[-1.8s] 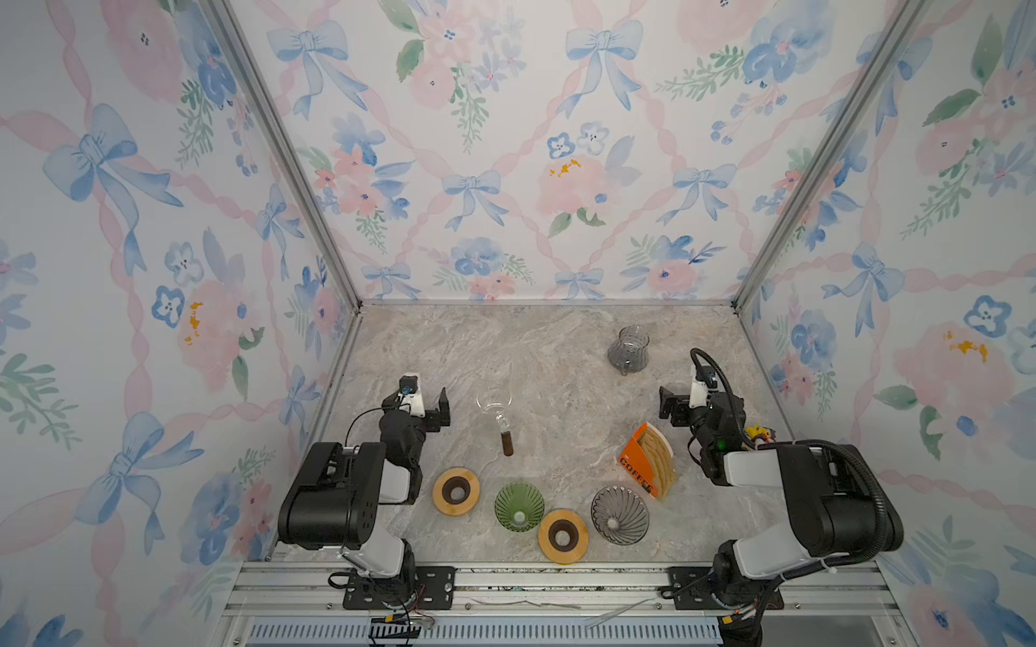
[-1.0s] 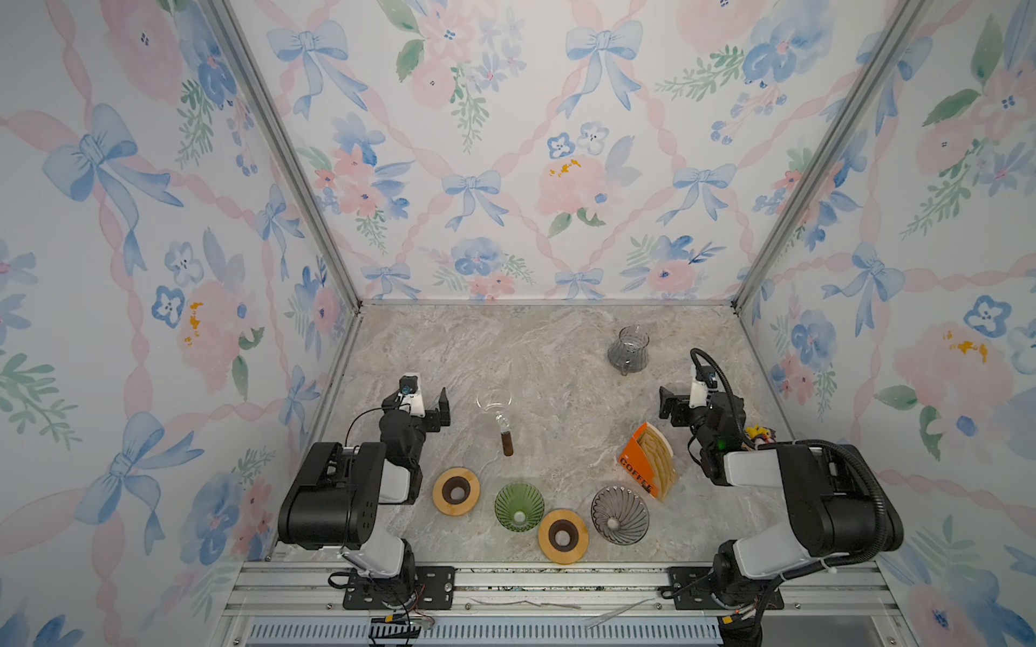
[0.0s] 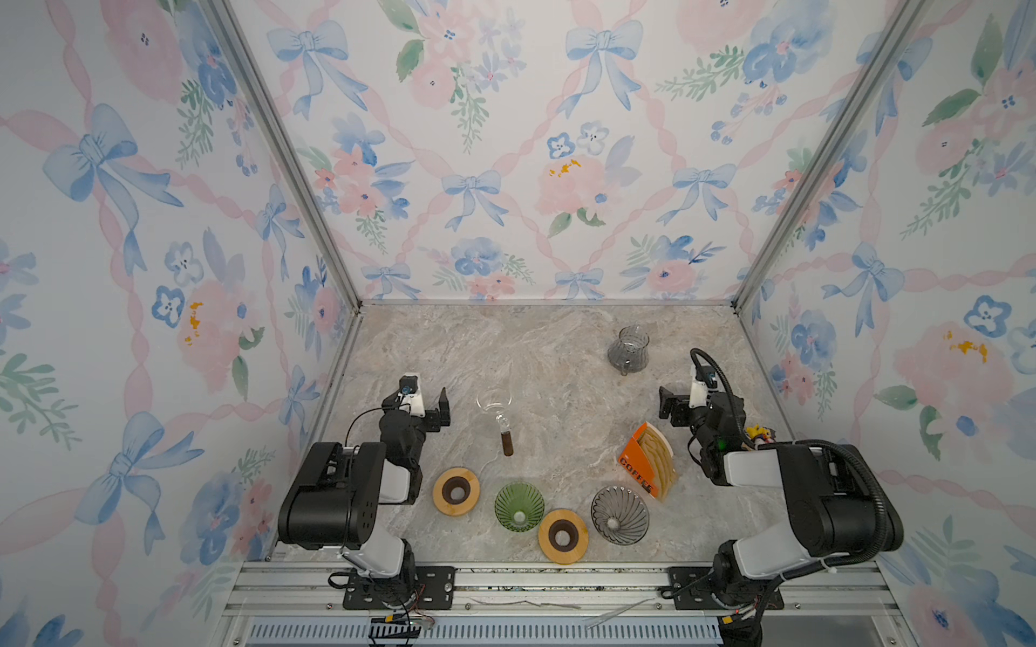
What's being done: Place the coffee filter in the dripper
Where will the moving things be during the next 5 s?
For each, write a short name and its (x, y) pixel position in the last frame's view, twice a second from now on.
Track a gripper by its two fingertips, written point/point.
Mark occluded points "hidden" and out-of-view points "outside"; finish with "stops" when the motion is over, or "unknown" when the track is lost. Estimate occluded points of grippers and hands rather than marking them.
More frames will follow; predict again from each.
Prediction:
robot's left gripper: (405, 389)/(445, 391) (402, 387)/(443, 388) (416, 360)/(460, 360) (445, 382)/(488, 380) (470, 417)/(513, 414) (483, 428)/(522, 423) (494, 425)/(523, 422) (495, 426)/(516, 424) (492, 420)/(507, 420) (490, 416)/(500, 416) (487, 409)/(496, 410)
robot's right gripper: (661, 389)/(698, 388) (665, 386)/(703, 385) (674, 362)/(715, 365) (647, 382)/(688, 385) (630, 410)/(670, 411) (626, 427)/(667, 427) (630, 427)/(672, 427) (633, 431)/(674, 431) (635, 433)/(675, 435) (639, 439)/(679, 439) (639, 441)/(679, 440)

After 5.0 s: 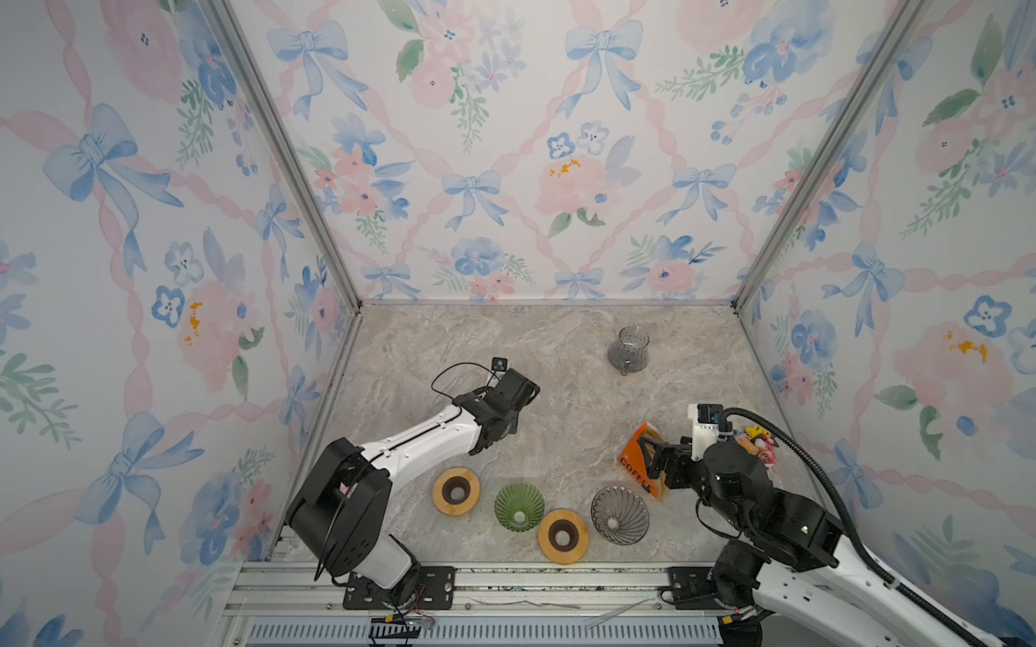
robot's left gripper: (487, 409)/(496, 410) (487, 406)/(498, 407) (486, 405)/(502, 406) (481, 409)/(507, 410) (499, 437)/(524, 442) (509, 457)/(531, 464) (472, 459)/(496, 457) (442, 493)/(466, 479) (433, 501)/(457, 485) (432, 509)/(458, 493) (436, 508)/(462, 492)
robot's right gripper: (639, 441)/(679, 440) (639, 441)/(679, 440) (640, 443)/(680, 442) (636, 444)/(676, 443) (623, 450)/(661, 446) (612, 460)/(649, 451) stops

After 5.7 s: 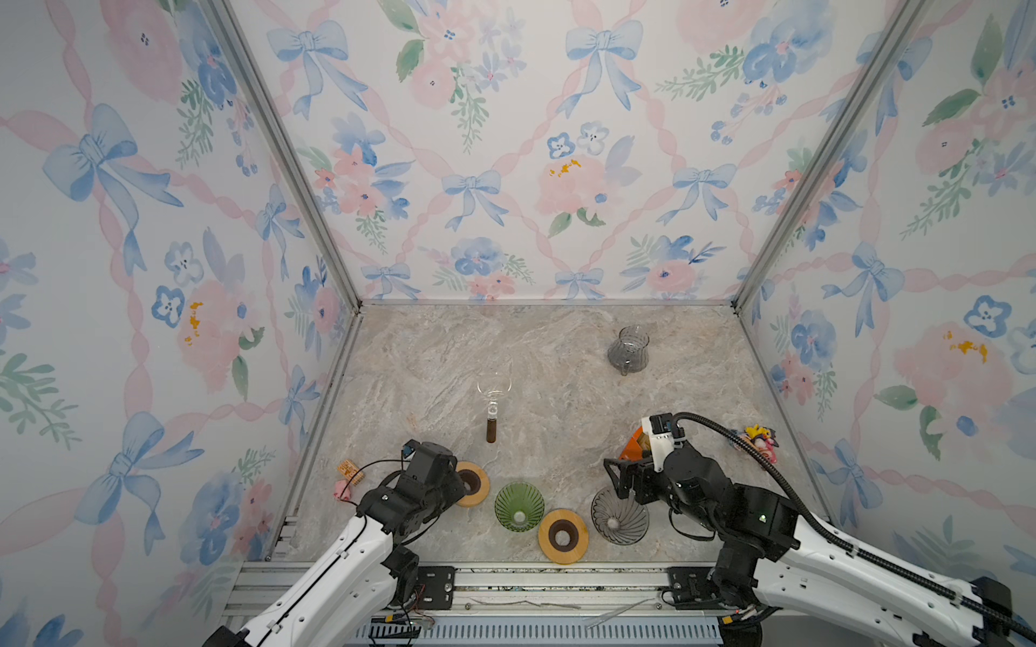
wooden ring holder: (468, 484) (473, 474) (469, 467) (469, 450) (473, 416) (489, 395) (496, 383) stops
robot's left gripper: (449, 491)/(462, 481) (457, 478)/(465, 472) (459, 465)/(463, 462) (458, 446)/(463, 443) (462, 413)/(466, 410) (475, 393)/(478, 390) (482, 382)/(485, 379) (490, 370)/(492, 367) (486, 371)/(488, 369) (487, 375)/(490, 371) (478, 378)/(487, 369)

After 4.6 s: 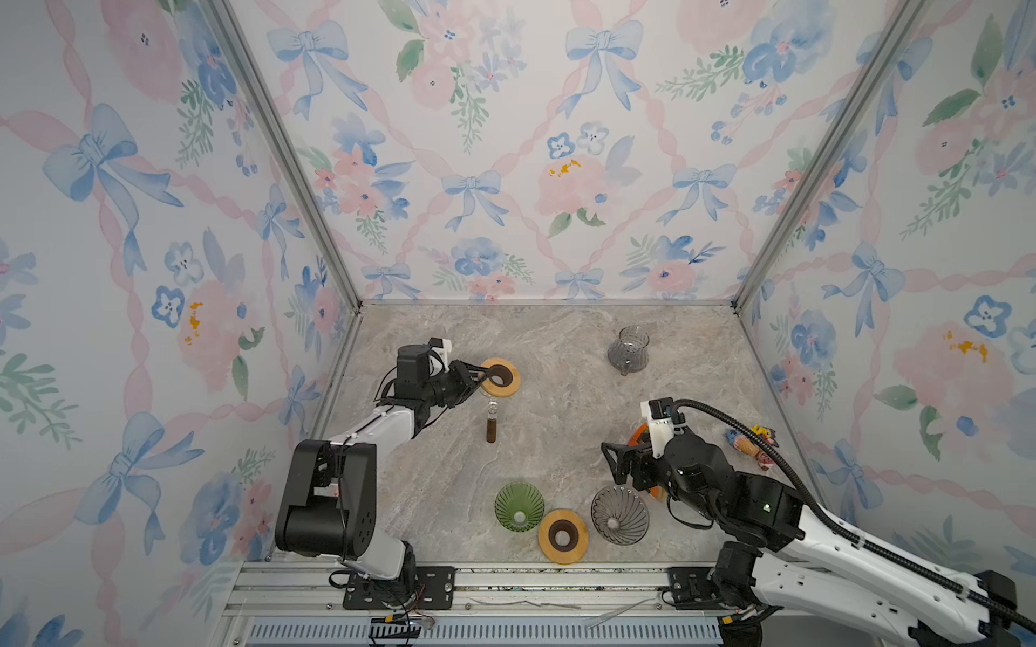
robot's left gripper: (485, 377)/(489, 372) (476, 378)/(488, 366) (469, 378)/(486, 363) (462, 379)/(482, 364) (455, 372)/(476, 359) (452, 360)/(473, 354) (456, 370)/(478, 367) (459, 377)/(480, 375) (458, 378)/(478, 377) (454, 378)/(477, 376) (452, 396)/(476, 393)
robot's right gripper: (602, 447)/(641, 436) (602, 447)/(640, 437) (601, 448)/(640, 437) (600, 447)/(638, 437) (590, 443)/(629, 432) (566, 427)/(606, 418) (566, 431)/(606, 422) (566, 433)/(606, 423) (568, 435)/(608, 425) (568, 440)/(607, 428) (584, 450)/(621, 436)

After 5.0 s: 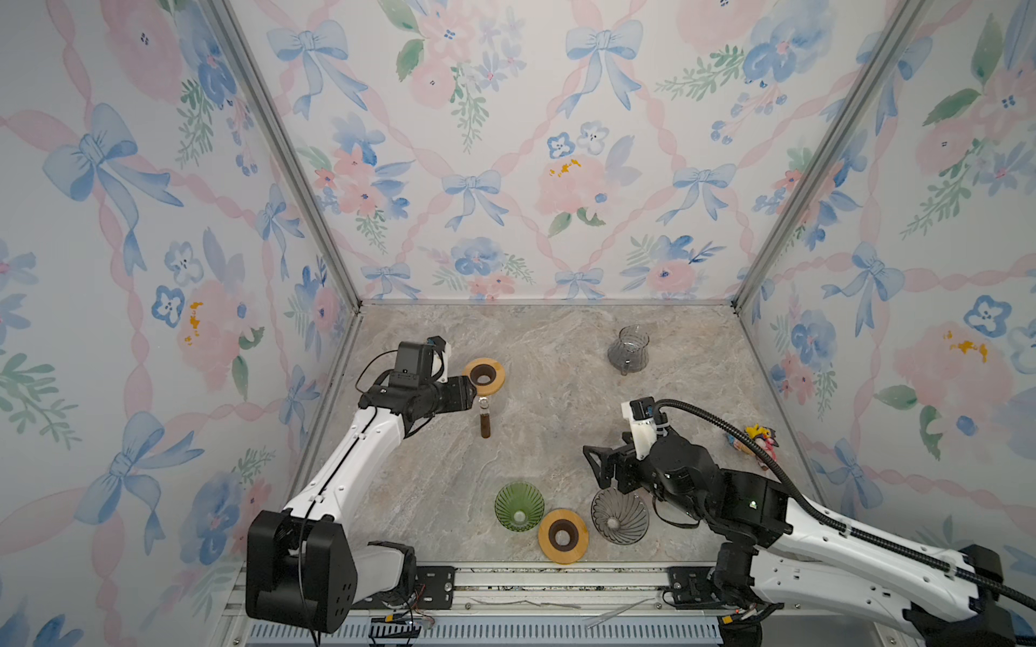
green ribbed dripper: (520, 506) (520, 506) (520, 506) (520, 506) (520, 506) (516, 505) (518, 492) (514, 411) (490, 364) (482, 361) (479, 362)
robot's left gripper: (452, 396)/(476, 393) (480, 458)/(505, 456) (487, 492)/(510, 489) (492, 506)/(507, 504) (494, 506)/(503, 505) (496, 505)/(500, 505) (499, 489)/(501, 489) (500, 402)/(501, 402) (469, 365)/(470, 365) stops
robot's right gripper: (584, 450)/(621, 436) (582, 478)/(616, 457) (582, 484)/(617, 463) stops

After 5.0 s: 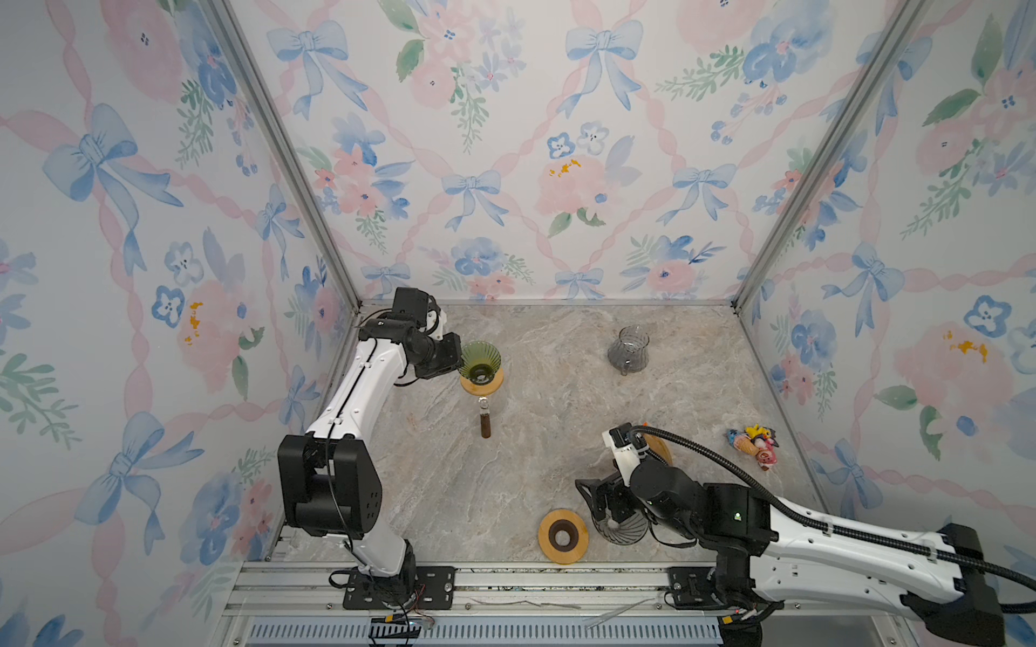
robot's left gripper: (462, 364)/(463, 363) (463, 366)/(464, 365) (460, 363)/(469, 360) (462, 362)/(469, 359) (461, 360)/(469, 356) (449, 361)/(477, 349) (454, 341)/(494, 339) (508, 351)/(542, 359) (551, 356)/(578, 376) stops
robot's right gripper: (576, 484)/(613, 464) (576, 484)/(612, 463) (575, 484)/(611, 464) (575, 485)/(611, 464) (575, 484)/(611, 464) (575, 481)/(611, 461) (578, 469)/(616, 450) (594, 447)/(635, 434) (636, 436)/(664, 434) (645, 447)/(656, 446) (645, 453)/(655, 453)

